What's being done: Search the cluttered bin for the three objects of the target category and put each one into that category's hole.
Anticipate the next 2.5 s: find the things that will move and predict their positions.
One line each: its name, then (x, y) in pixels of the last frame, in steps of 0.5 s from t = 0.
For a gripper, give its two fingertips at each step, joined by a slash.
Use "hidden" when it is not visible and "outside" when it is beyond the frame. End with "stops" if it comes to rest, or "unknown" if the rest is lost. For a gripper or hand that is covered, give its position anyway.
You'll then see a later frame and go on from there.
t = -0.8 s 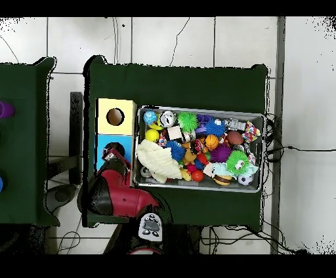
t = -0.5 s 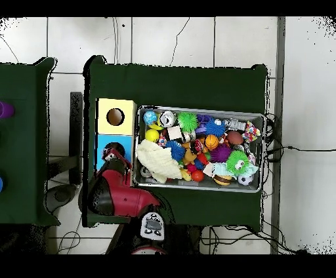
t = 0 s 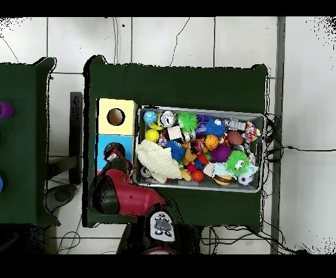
gripper: (125, 149)/(125, 149) (130, 152)/(130, 152) (138, 149)/(138, 149) (151, 146)/(151, 146) (187, 140)/(187, 140) (210, 128)/(210, 128)

